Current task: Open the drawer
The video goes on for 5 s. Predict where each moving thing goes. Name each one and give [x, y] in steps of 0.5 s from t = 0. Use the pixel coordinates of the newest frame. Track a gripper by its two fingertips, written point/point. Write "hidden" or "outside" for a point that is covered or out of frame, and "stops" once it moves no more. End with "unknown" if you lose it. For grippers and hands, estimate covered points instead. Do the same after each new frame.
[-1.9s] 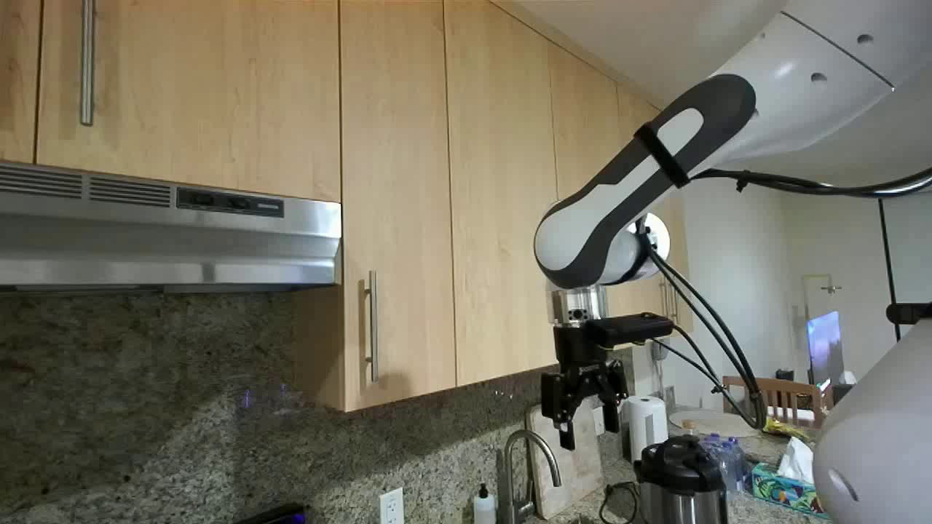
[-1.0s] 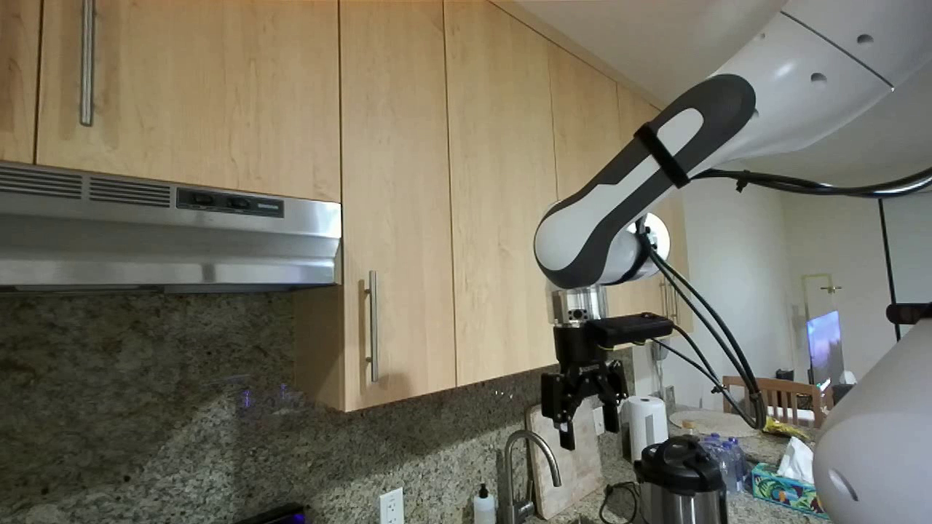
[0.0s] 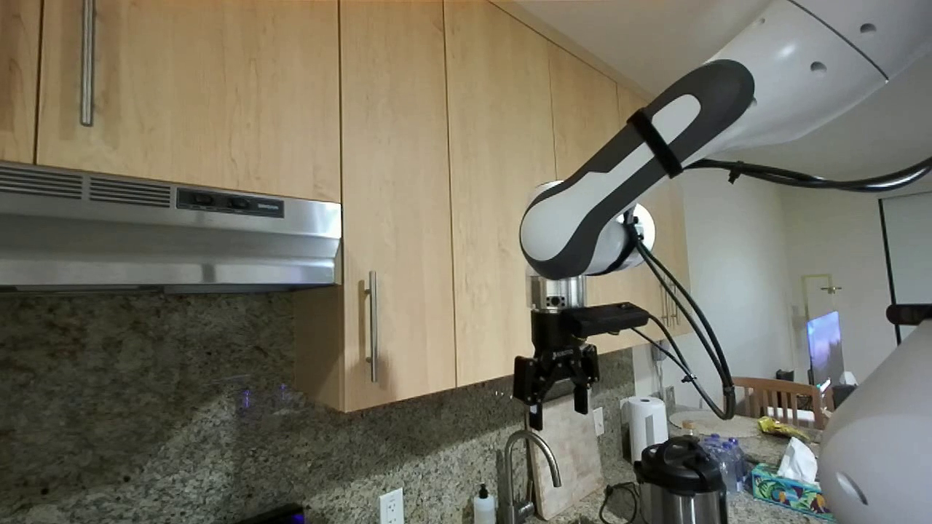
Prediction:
gripper: [580, 412]/[538, 427] [523, 391]/[477, 409] [496, 389]/[444, 404] [501, 379]/[449, 391] [505, 364]/[458, 380] [487, 358]/[441, 375] [436, 357]/[388, 373] [423, 348]/[376, 361] [416, 357]/[371, 367] [414, 347]/[370, 354] [420, 336]/[376, 339]

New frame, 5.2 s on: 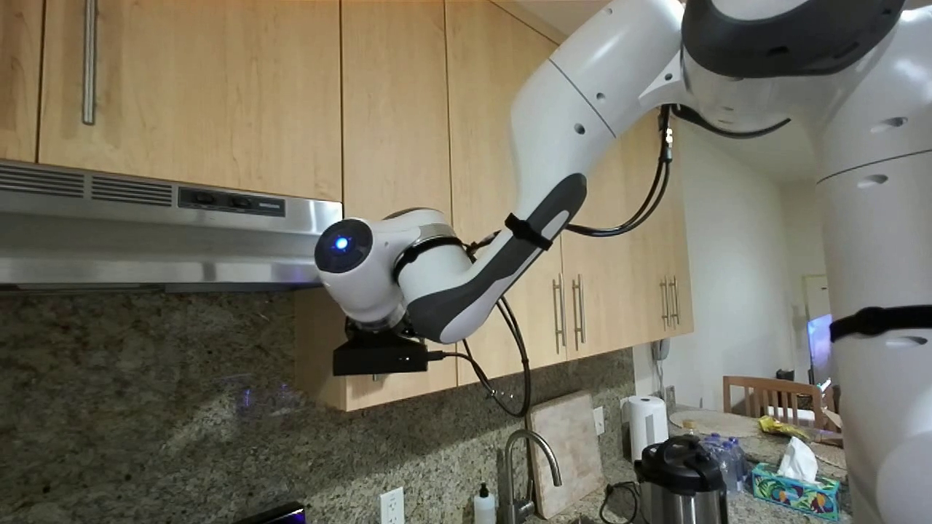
light wooden cabinet door: [396, 196] [398, 197] [400, 198] [403, 198] [406, 198] [410, 199] [426, 200] stops
gripper: [420, 338]/[376, 340] [423, 341]/[378, 340] [428, 343]/[382, 340] [431, 343]/[384, 340] [438, 341]/[391, 341] [448, 339]/[401, 342] [476, 338]/[429, 346] [554, 370]/[517, 392] [589, 367]/[560, 394] [538, 367]/[514, 400] [501, 342]/[475, 377]

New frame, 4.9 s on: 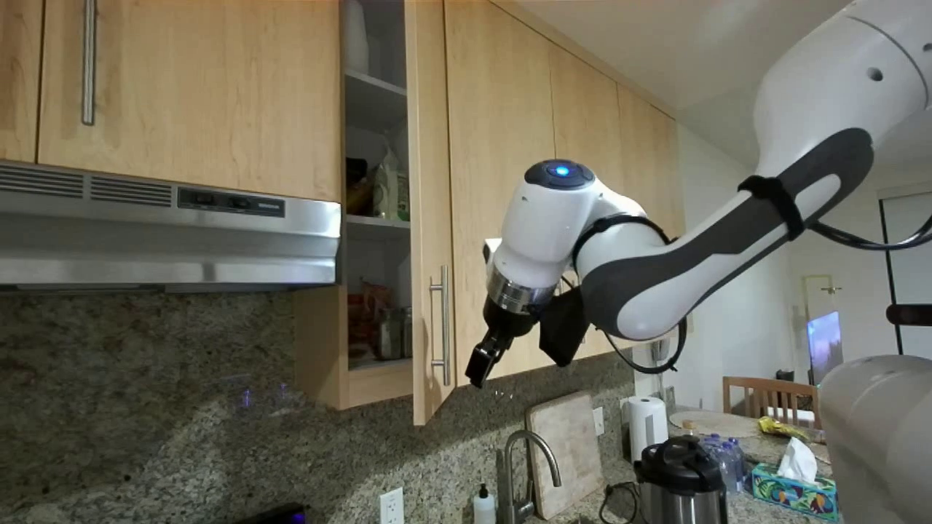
gripper: [503, 348]/[477, 383] [496, 309]/[466, 344] [492, 296]/[452, 322] [471, 296]/[424, 316] [455, 294]/[405, 310] [450, 292]/[402, 306] [451, 295]/[404, 309] [452, 297]/[405, 309] [457, 300]/[410, 310] [459, 299]/[412, 308] [475, 299]/[427, 307]

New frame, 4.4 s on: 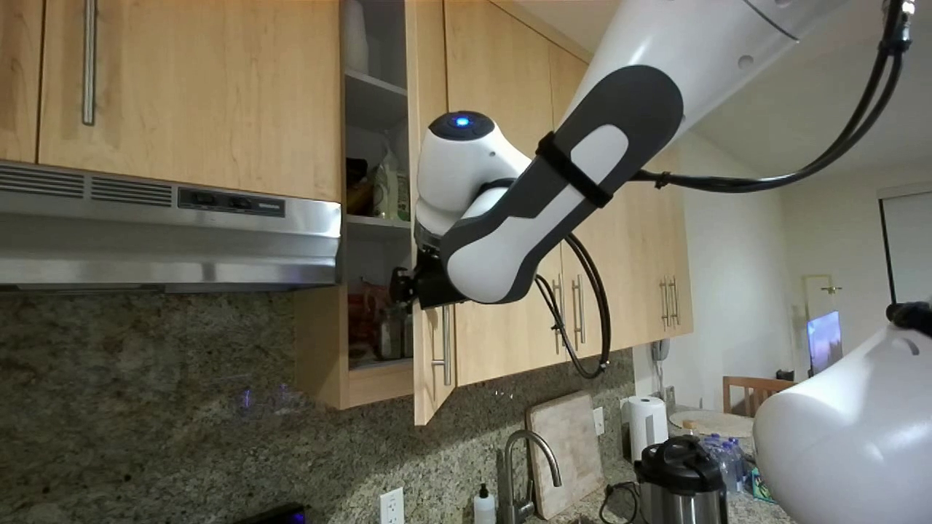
light wooden cabinet door: [431, 201] [443, 200] [455, 200] [467, 199] [480, 198] [487, 198] stops
gripper: [458, 300]/[411, 309] [471, 299]/[423, 307] [497, 300]/[450, 306] [527, 296]/[481, 300] [550, 290]/[506, 293] [574, 296]/[531, 299] [560, 332]/[519, 344] [557, 355]/[515, 372] [539, 369]/[496, 389] [537, 392]/[491, 412] [538, 409]/[489, 429]

